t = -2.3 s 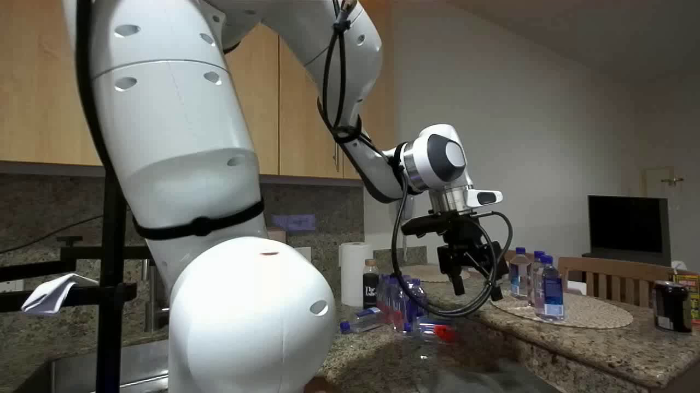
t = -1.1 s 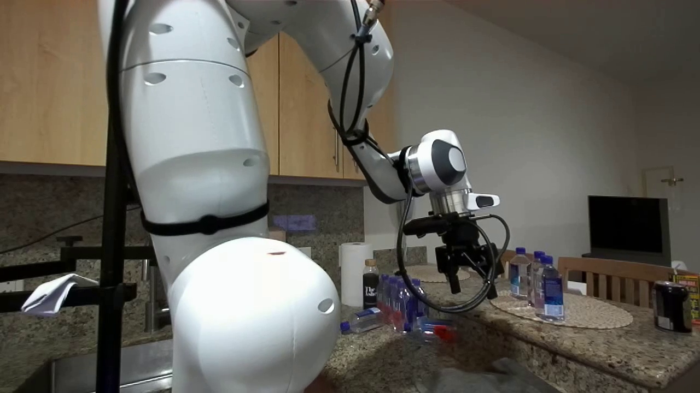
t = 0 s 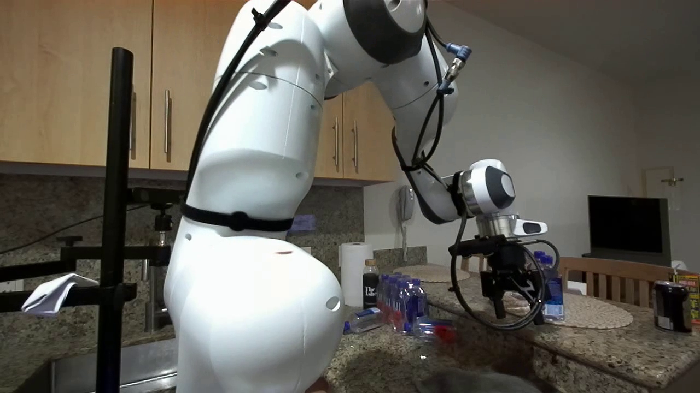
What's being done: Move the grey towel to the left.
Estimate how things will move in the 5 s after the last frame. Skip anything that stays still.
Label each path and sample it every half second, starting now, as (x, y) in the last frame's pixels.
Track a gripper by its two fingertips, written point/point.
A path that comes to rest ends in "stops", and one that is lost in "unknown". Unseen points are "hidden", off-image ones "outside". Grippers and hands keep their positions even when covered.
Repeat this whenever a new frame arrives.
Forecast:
gripper: (538, 324)/(503, 318) (562, 347)/(525, 342) (577, 356)/(538, 352) (576, 363)/(536, 351) (587, 361)/(548, 345) (586, 363)/(547, 348) (592, 385)/(550, 365) outside/(560, 381) outside outside outside

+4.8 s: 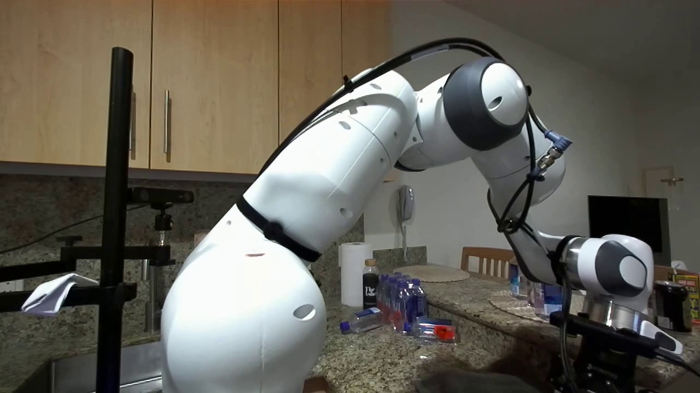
grey towel: (490, 389) (490, 389) (490, 389) (490, 389) (488, 389) (484, 388) (473, 378) (459, 364) (439, 352) (416, 341) (408, 338)
gripper: outside outside outside outside outside outside (503, 373)/(494, 371) (466, 352)/(459, 351) (427, 338)/(422, 337) (403, 331)/(400, 329) (391, 326)/(389, 323)

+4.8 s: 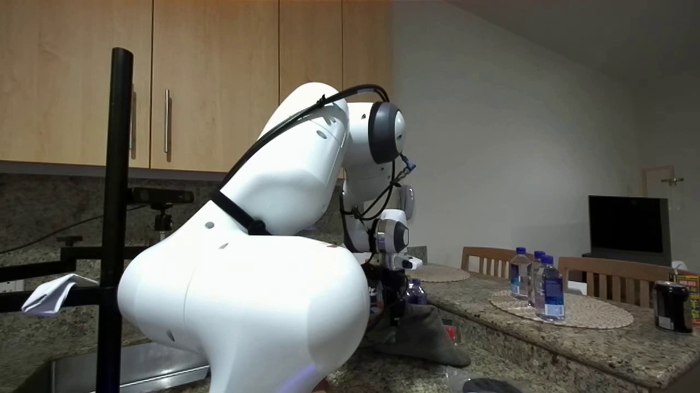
gripper: (395, 327)/(392, 324) (391, 330)/(389, 327) (395, 341)/(393, 338) (397, 346)/(395, 342) (404, 351)/(396, 343) (406, 353)/(395, 343) (404, 347)/(393, 339) (401, 335)/(390, 330) (404, 323)/(390, 318) (405, 313)/(391, 308) (407, 312)/(393, 308)

